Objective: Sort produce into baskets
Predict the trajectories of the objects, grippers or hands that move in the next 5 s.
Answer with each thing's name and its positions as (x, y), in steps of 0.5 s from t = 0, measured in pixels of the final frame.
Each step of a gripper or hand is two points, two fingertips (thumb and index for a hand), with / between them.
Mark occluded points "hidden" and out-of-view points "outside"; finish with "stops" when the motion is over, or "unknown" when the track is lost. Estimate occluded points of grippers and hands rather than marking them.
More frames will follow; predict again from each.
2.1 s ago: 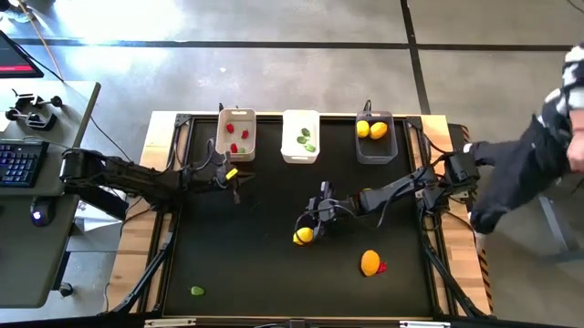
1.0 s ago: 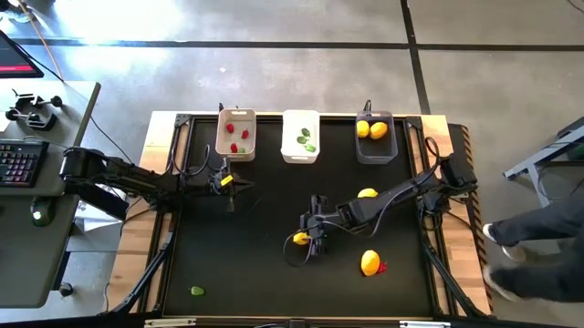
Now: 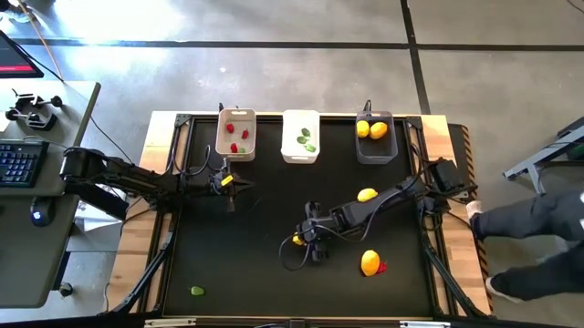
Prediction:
yellow lemon: (302, 238) (313, 210) hidden (364, 138) (365, 140) stops
right gripper: (300, 230)/(305, 246) (310, 203)/(316, 219) (356, 139)/(358, 154) (363, 130)/(365, 146) (354, 142)/(356, 159) (345, 153)/(347, 173) (345, 174)/(349, 193) (357, 206)/(365, 223) (370, 239)/(381, 252) (375, 254)/(387, 266) (374, 260)/(384, 271)
human hand on the right: outside outside (526, 87)/(527, 95) (537, 57)/(538, 65) outside outside outside outside outside outside outside

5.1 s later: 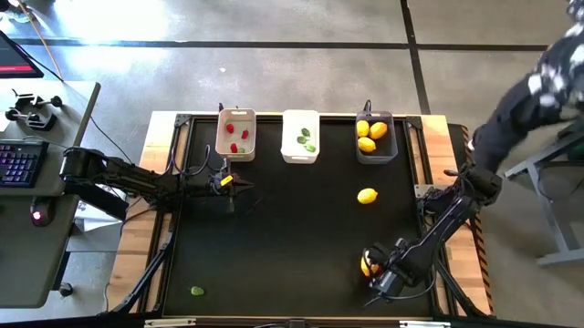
red strawberry: (380, 267) (377, 238) (377, 236) (375, 235) (374, 231) (362, 226) (331, 215) (312, 210) (310, 214) (310, 217) (298, 206)
left gripper: (255, 183)/(255, 186) (255, 183)/(255, 186) (255, 183)/(255, 186) (255, 183)/(255, 186) (255, 183)/(255, 186) (256, 189)/(256, 191) (265, 198)/(264, 205) (288, 207)/(285, 217) (309, 211)/(306, 220) (312, 214)/(309, 220) (298, 204)/(297, 208)
right gripper: (373, 261)/(383, 272) (370, 257)/(380, 267) (370, 248)/(383, 258) (369, 232)/(381, 243) (370, 228)/(377, 237) (361, 222)/(364, 230) (332, 211)/(333, 219) (314, 207)/(315, 214) (312, 210)/(313, 217) stops

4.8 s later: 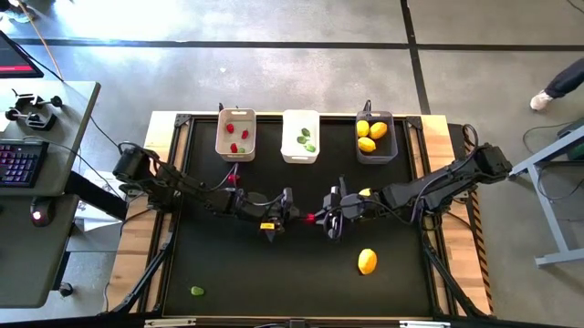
red strawberry: (309, 218) (281, 187) (252, 157) (237, 139) stops
left gripper: (309, 216)/(308, 220) (281, 185)/(281, 190) (252, 154)/(254, 160) (238, 135)/(240, 143) (249, 138)/(251, 149) (259, 150)/(261, 163) (264, 163)/(265, 176) (265, 170)/(266, 182) stops
right gripper: (311, 212)/(313, 222) (315, 207)/(315, 220) (319, 202)/(316, 217) (323, 199)/(319, 215) (340, 195)/(339, 215) (357, 189)/(358, 212) (364, 185)/(365, 209) (366, 184)/(367, 207) (366, 188)/(368, 203) (364, 182)/(366, 197) (365, 161)/(367, 176)

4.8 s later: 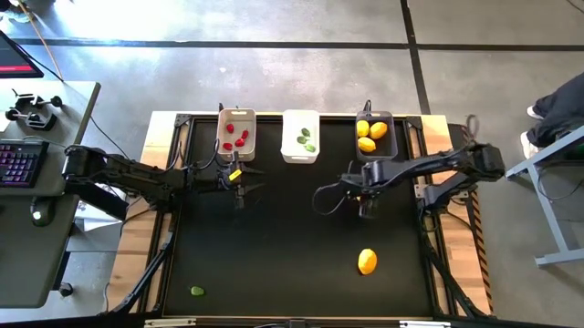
yellow lemon: hidden (370, 133) (377, 138) (382, 145) stops
left gripper: (265, 171)/(266, 184) (265, 171)/(266, 184) (265, 171)/(266, 184) (265, 171)/(266, 184) (264, 171)/(265, 184) (264, 172)/(265, 185) (263, 174)/(264, 187) (258, 187)/(258, 200) (239, 221)/(233, 230) (214, 263)/(202, 266) (203, 289)/(190, 293)
right gripper: (363, 179)/(365, 194) (368, 135)/(370, 150) (378, 131)/(374, 146) (383, 134)/(371, 149) (377, 138)/(366, 154) (361, 155)/(356, 172) (348, 178)/(349, 200) (340, 207)/(348, 229) (333, 218)/(343, 239) (327, 215)/(335, 236) (325, 206)/(326, 224)

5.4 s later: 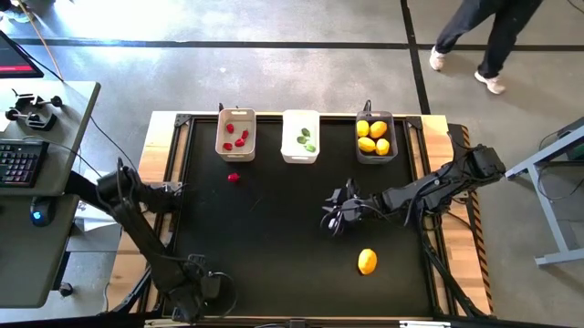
left gripper: (203, 290)/(191, 293) (207, 286)/(200, 291) (241, 259)/(235, 264) (284, 175)/(283, 181) (296, 148)/(296, 154) (299, 140)/(301, 150) (289, 161)/(290, 168) (278, 182)/(278, 186) (273, 187)/(273, 190) stops
right gripper: (326, 200)/(322, 210) (326, 200)/(322, 210) (326, 198)/(323, 209) (329, 190)/(328, 204) (329, 182)/(327, 196) (328, 180)/(327, 193) (336, 203)/(339, 221) (348, 233)/(358, 251) (358, 252)/(374, 266) (355, 249)/(369, 262) (345, 237)/(358, 249)
human hand on the right: outside outside outside (559, 118)/(565, 131) (519, 118)/(517, 128) (539, 115)/(541, 125) outside outside outside outside outside

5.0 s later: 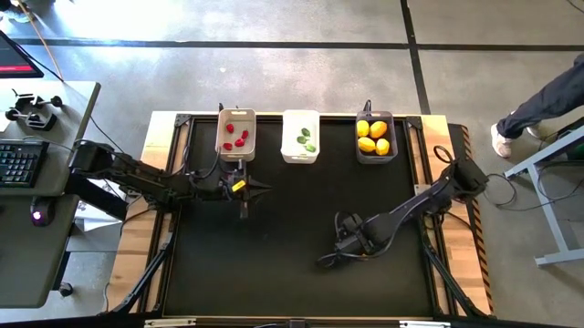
left gripper: (273, 187)/(273, 190) (266, 187)/(266, 190) (266, 188)/(266, 191) (266, 188)/(266, 191) (265, 191)/(265, 194) (245, 180)/(245, 191) (235, 174)/(234, 188) (235, 173)/(234, 183) (235, 170)/(235, 179) (236, 167)/(236, 175) (235, 154)/(235, 161)
right gripper: (345, 237)/(358, 249) (345, 170)/(350, 187) (370, 135)/(367, 151) (376, 141)/(367, 155) (377, 141)/(362, 154) (367, 137)/(350, 153) (336, 151)/(345, 168) stops

